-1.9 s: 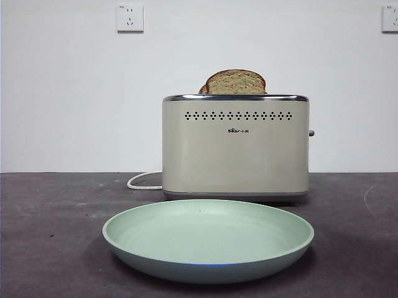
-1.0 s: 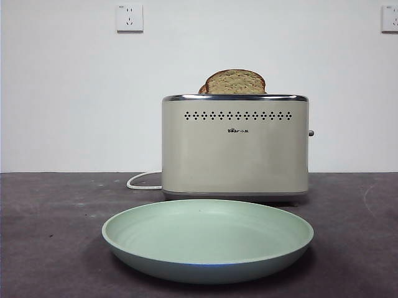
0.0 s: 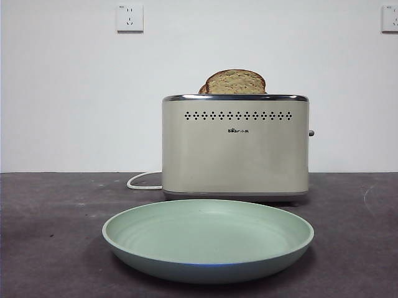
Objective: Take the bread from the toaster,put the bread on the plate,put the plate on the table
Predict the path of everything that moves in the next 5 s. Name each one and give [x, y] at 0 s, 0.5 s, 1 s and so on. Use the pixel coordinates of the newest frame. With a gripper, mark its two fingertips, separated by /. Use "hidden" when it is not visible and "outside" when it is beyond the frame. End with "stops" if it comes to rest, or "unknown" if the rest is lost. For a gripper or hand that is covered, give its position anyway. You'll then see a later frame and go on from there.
large slice of bread: [236, 106] [236, 106] [236, 106] [236, 106] [236, 106] [236, 106] [236, 106] [236, 106] [234, 104] [231, 65] [200, 7]
left gripper: outside outside outside outside outside [186, 17]/[157, 44] [229, 55]/[197, 70] [239, 80]/[212, 87] [229, 87]/[222, 88] [223, 46]/[219, 46] outside

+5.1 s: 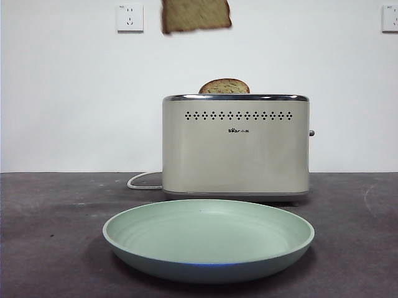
large slice of bread: [195, 0] [167, 0] [107, 6] [74, 74] [63, 93] [65, 92] [71, 82] [91, 48] [149, 17] [176, 79] [179, 154]
light green plate: [208, 240] [208, 240] [208, 240] [208, 240] [208, 240] [208, 240] [202, 241] [230, 185] [249, 157] [202, 167] [194, 171]
left gripper: outside outside outside [60, 17]/[55, 21] [42, 24]/[39, 29] [42, 22]/[39, 26] [47, 13]/[43, 18] outside outside [144, 26]/[137, 33] [151, 112]/[144, 118]
right gripper: outside outside [364, 7]/[397, 53] [313, 112]/[368, 162] [279, 190]/[309, 214] [283, 215]/[309, 230] [279, 233]/[291, 234] [299, 168]/[306, 169] [319, 135]/[326, 137] [283, 142]/[290, 144] [276, 144]/[284, 146]

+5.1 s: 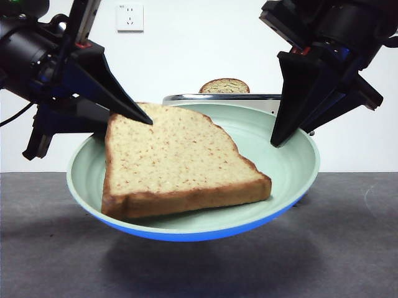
large slice of bread: [180, 163] [172, 177] [167, 169] [178, 160] [170, 186] [175, 215] [173, 228] stops
light green plate: [193, 171] [185, 184] [177, 175] [191, 165] [179, 190] [183, 219] [181, 235] stops
left gripper: [152, 123]/[144, 129] [176, 89]/[130, 157] [180, 26]/[144, 90] outside outside outside outside outside outside outside outside
right gripper: [275, 145]/[284, 146] [270, 150]/[279, 151] [268, 148]/[277, 149] [274, 145]/[282, 146] [261, 174]/[268, 176] [259, 204]/[268, 205] [253, 215]/[277, 224] [252, 133]/[304, 162] outside outside outside

